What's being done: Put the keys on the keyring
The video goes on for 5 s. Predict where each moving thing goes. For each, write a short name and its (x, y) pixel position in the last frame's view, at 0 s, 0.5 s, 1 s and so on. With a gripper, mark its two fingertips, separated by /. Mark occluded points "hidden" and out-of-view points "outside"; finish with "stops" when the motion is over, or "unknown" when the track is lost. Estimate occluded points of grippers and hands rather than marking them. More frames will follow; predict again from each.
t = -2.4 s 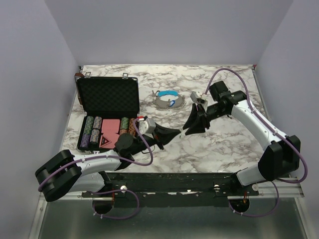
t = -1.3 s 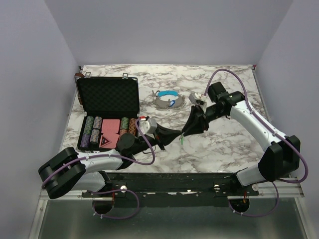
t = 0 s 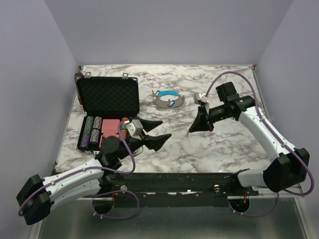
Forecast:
key with green tag: (187, 134) (208, 131) (229, 128) (239, 126) (234, 123) (231, 121) (229, 119) (228, 118) stops
robot's left gripper: (163, 122)/(171, 134) (147, 123)/(158, 137) (141, 128)/(152, 143) stops
robot's right gripper: (190, 130)/(190, 130) (222, 125)/(222, 125) (242, 130)/(242, 130) (237, 122)/(237, 122) (232, 118)/(232, 118) (229, 117)/(229, 117) (228, 115)/(228, 115) (227, 114)/(227, 114) (226, 114)/(226, 114) (225, 112)/(225, 112) (223, 113)/(227, 110)

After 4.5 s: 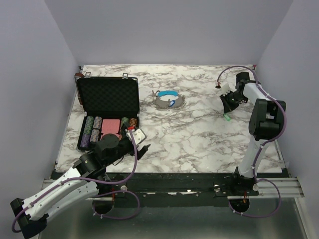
robot's left gripper: (139, 129)/(150, 144) (139, 129)/(150, 144) (138, 128)/(150, 142) (146, 120)/(160, 129) (163, 98)/(176, 102) (158, 110)/(169, 116) (127, 121)/(141, 130) (119, 117)/(135, 126) stops
robot's right gripper: (225, 112)/(225, 112) (223, 113)/(227, 110) (220, 106)/(224, 103) (207, 109)/(214, 106) (206, 107)/(211, 104) (198, 106)/(203, 103) (178, 110)/(181, 107) (176, 108)/(178, 105) (176, 109)/(178, 106) (177, 108)/(179, 107) (179, 108)/(180, 106)

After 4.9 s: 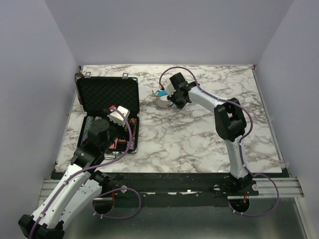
metal keyring holder with blue handle: (169, 100) (169, 100) (169, 100) (169, 100) (169, 100) (169, 100) (169, 101) (170, 105) stops
robot's right gripper: (178, 108)/(180, 106) (179, 108)/(181, 105) (179, 108)/(181, 104) (180, 107)/(181, 105) (178, 106)/(180, 104) (178, 107)/(180, 106) (179, 106)/(179, 106) (176, 112)/(176, 112) (176, 120)/(177, 119) (174, 122)/(175, 120) (171, 118)/(173, 116)

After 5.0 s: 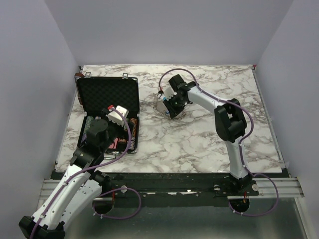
metal keyring holder with blue handle: (171, 107) (171, 107) (171, 107) (171, 107) (171, 107) (171, 107) (171, 107) (171, 107) (173, 108) (180, 128) (177, 133)
key with black tag: (159, 95) (159, 95) (159, 95) (159, 95) (159, 95) (159, 95) (159, 95) (159, 96) (164, 105) (186, 149) (181, 152)
robot's left gripper: (118, 116)/(134, 124) (118, 116)/(134, 124) (117, 116)/(134, 124) (117, 116)/(134, 124) (117, 116)/(134, 124) (117, 116)/(134, 124) (117, 116)/(133, 124) (117, 116)/(133, 124) (136, 122)/(148, 136) (164, 120)/(168, 135) (172, 119)/(177, 129)
robot's right gripper: (171, 118)/(173, 116) (172, 118)/(174, 116) (173, 118)/(174, 116) (174, 117)/(175, 116) (174, 118)/(177, 116) (175, 118)/(176, 117) (175, 119)/(176, 118) (175, 116)/(175, 116) (179, 112)/(179, 112) (180, 116)/(180, 116) (177, 122)/(177, 122)

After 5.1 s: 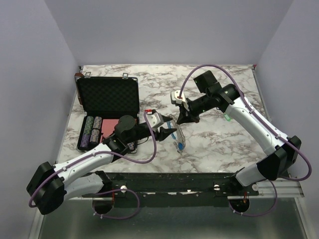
metal keyring holder with blue handle: (177, 133) (176, 132) (176, 133) (177, 133) (176, 134) (172, 138) (173, 138) (175, 138) (177, 140) (179, 142) (180, 143)
key with black tag: (180, 152) (173, 148) (174, 156) (176, 152) (180, 155) (177, 161) (176, 160) (178, 158) (180, 161) (181, 165) (181, 167)
robot's left gripper: (173, 119)/(177, 129) (177, 124)/(178, 126) (178, 126)/(178, 126) (178, 126)/(178, 127) (176, 129)/(176, 129) (174, 132)/(174, 132) (174, 132)/(174, 132) (176, 132)/(176, 132) (173, 129)/(176, 137) (170, 131)/(173, 139) (165, 131)/(173, 142)
robot's right gripper: (177, 123)/(177, 123) (177, 123)/(177, 123) (177, 124)/(177, 124) (177, 125)/(177, 125) (177, 127)/(176, 122) (182, 135)/(179, 127) (179, 134)/(176, 128) (176, 133)/(175, 131) (176, 132)/(176, 131) (180, 132)/(180, 128) (194, 144)/(194, 140)

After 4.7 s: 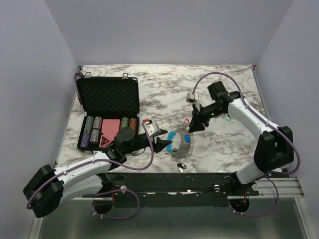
robot's left gripper: (169, 132)/(173, 141) (161, 128)/(170, 140) (156, 130)/(166, 141) (155, 131)/(165, 142) stops
robot's right gripper: (189, 131)/(189, 127) (192, 144)/(193, 140) (192, 147)/(193, 143) (192, 154)/(193, 150) (196, 135)/(198, 132) (194, 135)/(196, 133) (195, 138)/(195, 131) (196, 140)/(194, 135) (194, 140)/(192, 137) stops

